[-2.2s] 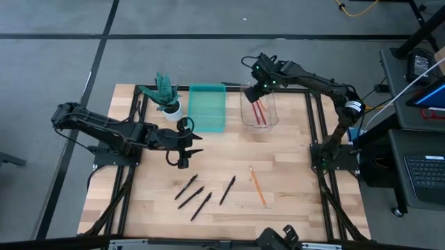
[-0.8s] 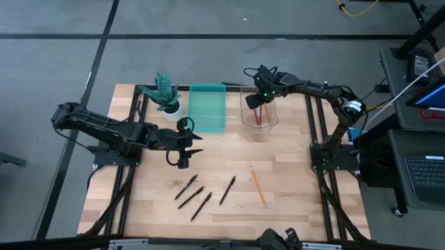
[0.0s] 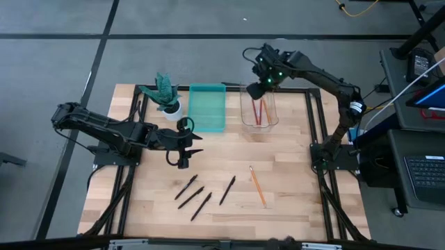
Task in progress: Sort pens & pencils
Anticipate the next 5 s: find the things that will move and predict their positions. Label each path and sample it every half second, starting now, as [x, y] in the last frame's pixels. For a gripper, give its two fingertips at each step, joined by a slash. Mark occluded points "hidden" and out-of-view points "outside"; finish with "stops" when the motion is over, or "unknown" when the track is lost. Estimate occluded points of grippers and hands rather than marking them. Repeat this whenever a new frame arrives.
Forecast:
orange pencil: [258, 187] [258, 187] [258, 187] [258, 187] [258, 187] [258, 187] [258, 187] [258, 187] [259, 186] [263, 184] [263, 174]
robot's left gripper: [203, 140]/[203, 149] [203, 140]/[203, 149] [195, 133]/[196, 142] [186, 129]/[185, 138] [188, 126]/[189, 135] stops
robot's right gripper: [252, 95]/[255, 94] [270, 121]/[273, 118] [275, 137]/[278, 133] [275, 152]/[278, 148] [261, 170]/[263, 167] [252, 170]/[257, 165] [248, 171]/[255, 166] [248, 179]/[254, 174] [252, 180]/[259, 176] [258, 177]/[259, 176] [256, 171]/[256, 171]

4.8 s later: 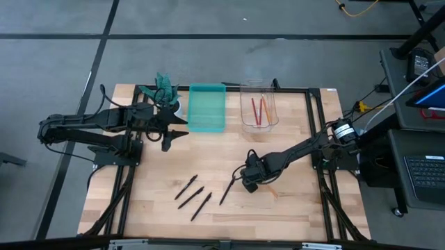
orange pencil: [264, 183] [263, 161] [261, 115] [257, 115] [252, 115] [248, 115] stops
robot's right gripper: [257, 176]/[258, 176] [255, 158]/[255, 158] [258, 109]/[258, 109] [260, 80]/[260, 80] [252, 86]/[252, 86] [250, 87]/[250, 87] [269, 85]/[270, 85] [282, 103]/[283, 102] [283, 131]/[284, 130] [278, 139]/[278, 138] [281, 139]/[281, 138]

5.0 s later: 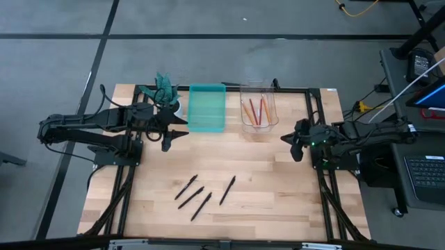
black pen: [186, 187] [186, 187] [186, 187] [186, 187] [186, 187] [186, 187] [186, 187] [184, 185] [179, 178] [193, 152] [207, 127]
robot's left gripper: [188, 124]/[189, 132] [189, 122]/[190, 130] [198, 126]/[198, 134] [198, 157]/[199, 165] [188, 176]/[192, 182] [183, 184]/[187, 190] [183, 184]/[187, 190] [180, 182]/[184, 186] [177, 175]/[179, 177] [186, 174]/[186, 174] [210, 126]/[210, 126]

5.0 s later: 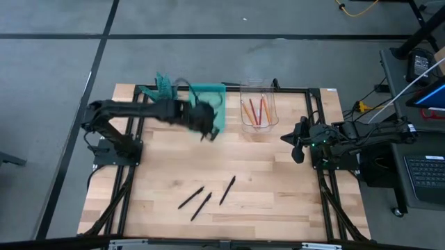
black pen: [207, 127] [203, 105] [206, 108] [210, 108] stops
robot's left gripper: [210, 126]/[210, 126] [202, 100]/[202, 100] [208, 107]/[208, 107] [210, 108]/[210, 108] [212, 107]/[216, 108] [231, 95]/[235, 97] [219, 129]/[221, 134] [202, 145]/[203, 151] [177, 152]/[179, 157] [193, 183]/[196, 188] [194, 196]/[197, 200]

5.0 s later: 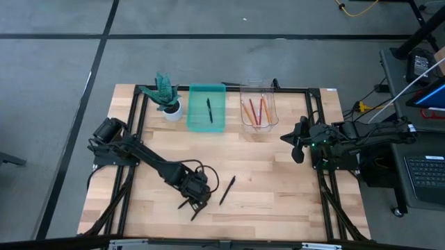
black pen: [191, 197] [191, 197] [191, 197] [191, 195] [191, 188] [203, 156] [206, 102] [207, 99] [208, 103] [210, 105] [211, 108]
robot's left gripper: [194, 196]/[197, 200] [193, 194]/[195, 198] [193, 192]/[195, 195] [193, 191]/[193, 192] [195, 187]/[195, 187] [207, 155]/[207, 155] [210, 99]/[210, 99] [209, 91]/[209, 91] [210, 100]/[210, 100] [212, 103]/[213, 103] [213, 103]/[217, 105]

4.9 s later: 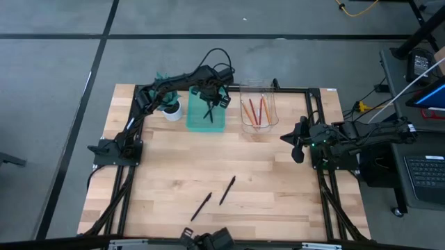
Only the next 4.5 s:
black pen: [227, 190] [227, 190] [227, 190] [227, 190] [227, 190] [227, 190] [225, 186] [225, 180] [221, 156] [214, 121]
robot's left gripper: [211, 102]/[214, 104] [222, 122]/[225, 126] [214, 148]/[216, 153] [225, 168]/[227, 172] [229, 180]/[233, 184] [226, 187]/[230, 191] [226, 180]/[229, 183] [227, 178]/[227, 178] [227, 159]/[227, 159] [221, 122]/[221, 122]

